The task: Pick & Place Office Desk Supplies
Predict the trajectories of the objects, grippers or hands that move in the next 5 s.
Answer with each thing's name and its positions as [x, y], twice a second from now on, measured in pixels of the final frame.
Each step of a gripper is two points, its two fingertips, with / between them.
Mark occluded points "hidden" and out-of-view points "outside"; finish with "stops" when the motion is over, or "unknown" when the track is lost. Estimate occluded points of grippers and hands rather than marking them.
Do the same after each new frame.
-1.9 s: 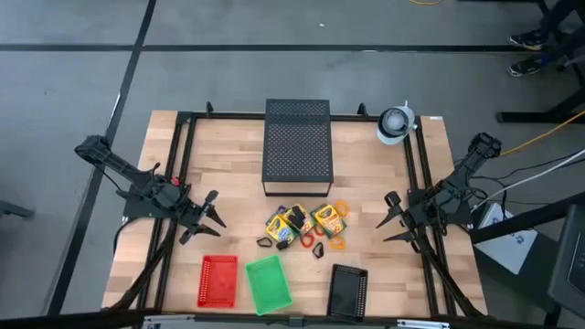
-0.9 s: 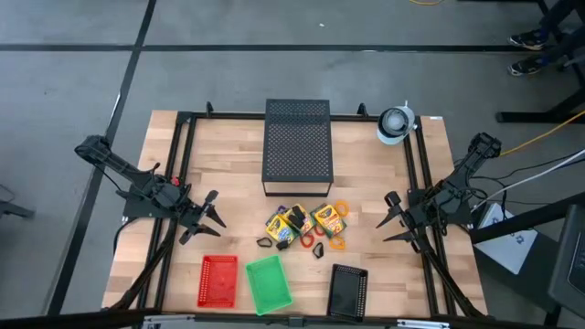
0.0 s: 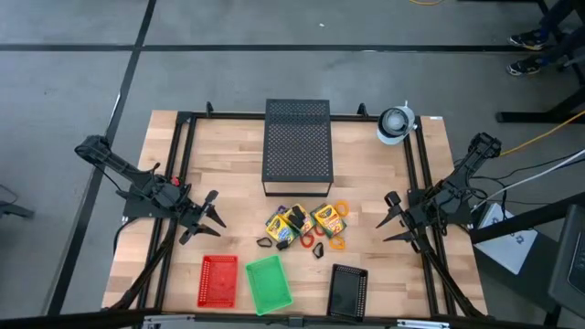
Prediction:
robot's left gripper: [225, 229]/[220, 236] [225, 229]/[220, 236] [225, 229]/[220, 236] [225, 229]/[220, 236] [225, 229]/[220, 236] [225, 229]/[220, 236] [226, 228]/[221, 236] [229, 220]/[226, 228] [231, 213]/[229, 221] [215, 219]/[209, 228] [214, 216]/[208, 226]
robot's right gripper: [383, 240]/[376, 228] [383, 240]/[376, 228] [383, 240]/[376, 228] [383, 240]/[376, 228] [383, 240]/[376, 228] [383, 240]/[376, 228] [383, 240]/[376, 228] [397, 249]/[391, 237] [389, 233]/[387, 219] [380, 208]/[379, 193] [401, 250]/[393, 238]

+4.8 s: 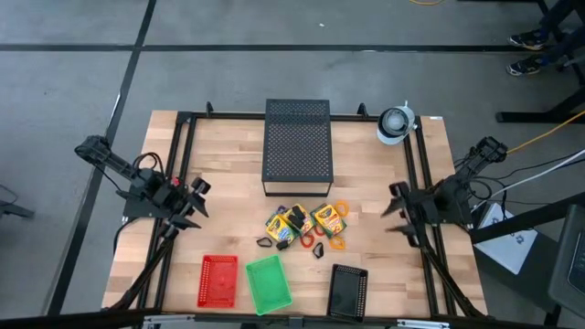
black staple remover: [264, 242] [264, 242] [264, 242] [264, 242] [264, 242] [264, 242] [264, 242] hidden hidden [260, 236] [240, 249]
robot's left gripper: [209, 222]/[202, 231] [223, 202]/[220, 211] [225, 202]/[222, 211] [235, 188]/[235, 196] [260, 200]/[260, 209] [271, 224]/[269, 233] [263, 229]/[262, 238] [264, 231]/[263, 240] [266, 234]/[265, 241] [263, 232]/[263, 232] [244, 247]/[244, 247]
robot's right gripper: [387, 234]/[382, 220] [409, 256]/[399, 245] [409, 250]/[400, 238] [385, 177]/[388, 165] [347, 184]/[352, 173] [333, 187]/[339, 175] stops

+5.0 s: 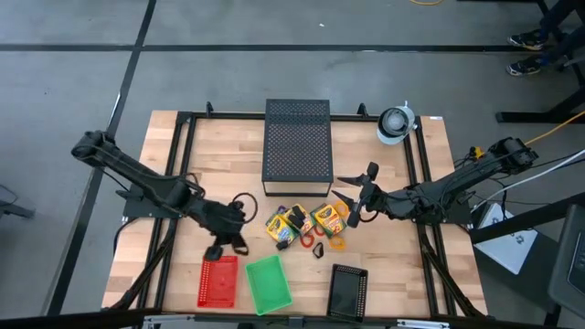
black staple remover: [240, 249] [229, 266] hidden [228, 265] stops
robot's left gripper: [244, 247]/[244, 247] [230, 269]/[230, 269] [228, 264]/[228, 268] [230, 255]/[230, 266] [253, 237]/[252, 249] [280, 227]/[279, 238] [288, 235]/[290, 246] [283, 238]/[285, 249] [281, 239]/[284, 250] [281, 241]/[282, 244] [284, 239]/[284, 239]

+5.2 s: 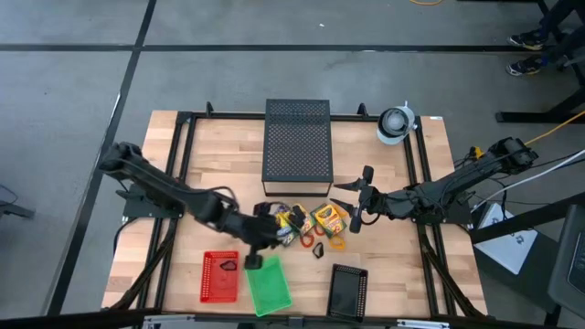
black staple remover: [276, 243] hidden hidden hidden [230, 261] [230, 261] [230, 261] [230, 261] [230, 261] [230, 261] hidden
black staple remover: [295, 221] [295, 221] [295, 221] [295, 221] [295, 221] [295, 221] [295, 221] [295, 221] [295, 221] [295, 221] [274, 236]
robot's left gripper: [277, 246]/[277, 247] [240, 268]/[240, 268] [224, 267]/[224, 268] [225, 262]/[226, 271] [241, 249]/[242, 260] [281, 220]/[280, 231] [288, 208]/[285, 219] [295, 210]/[292, 219] [297, 216]/[293, 226] [295, 220]/[295, 221] [285, 226]/[285, 226]

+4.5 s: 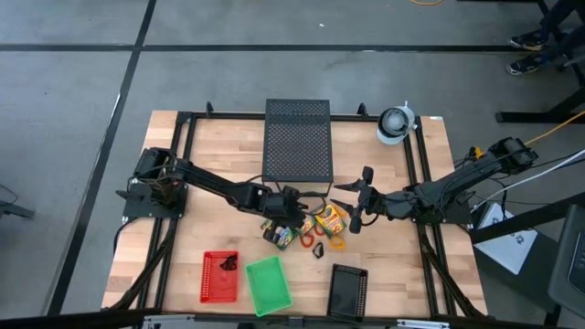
black staple remover: [295, 221] [274, 236] [253, 254] [232, 274] hidden hidden [223, 277] stops
robot's left gripper: [295, 220]/[295, 221] [285, 226]/[285, 226] [249, 255]/[249, 256] [228, 277]/[228, 278] [220, 278]/[220, 278] [221, 270]/[222, 276] [233, 258]/[233, 267] [269, 216]/[268, 224] [290, 207]/[288, 214] [299, 206]/[296, 213] [300, 210]/[297, 217]
robot's right gripper: [331, 199]/[334, 187] [331, 199]/[334, 187] [331, 200]/[334, 188] [331, 200]/[334, 188] [331, 200]/[334, 188] [331, 201]/[334, 188] [331, 201]/[334, 188] [330, 197]/[334, 184] [349, 207]/[351, 194] [369, 213]/[369, 199] [369, 213]/[369, 200]

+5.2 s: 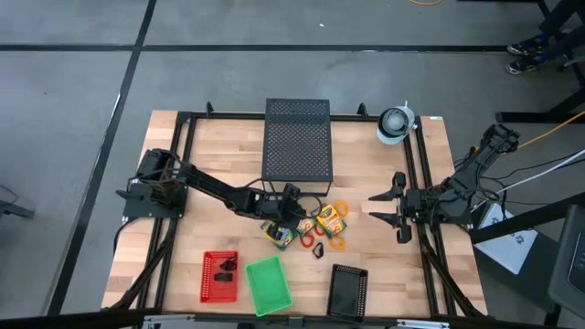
black staple remover: [299, 212] hidden hidden hidden hidden hidden [213, 268] stops
robot's left gripper: [302, 209]/[299, 215] [304, 211]/[304, 211] [292, 224]/[292, 224] [270, 247]/[270, 247] [233, 266]/[233, 266] [216, 262]/[216, 263] [221, 254]/[222, 264] [271, 252]/[269, 262] [301, 234]/[298, 241] [318, 246]/[314, 251] [323, 244]/[319, 250]
robot's right gripper: [369, 213]/[369, 200] [369, 213]/[369, 199] [369, 214]/[369, 200] [369, 214]/[369, 201] [369, 214]/[369, 201] [369, 214]/[369, 201] [369, 213]/[369, 199] [369, 213]/[369, 199] [369, 212]/[369, 199] [372, 216]/[371, 201] [389, 225]/[384, 210]

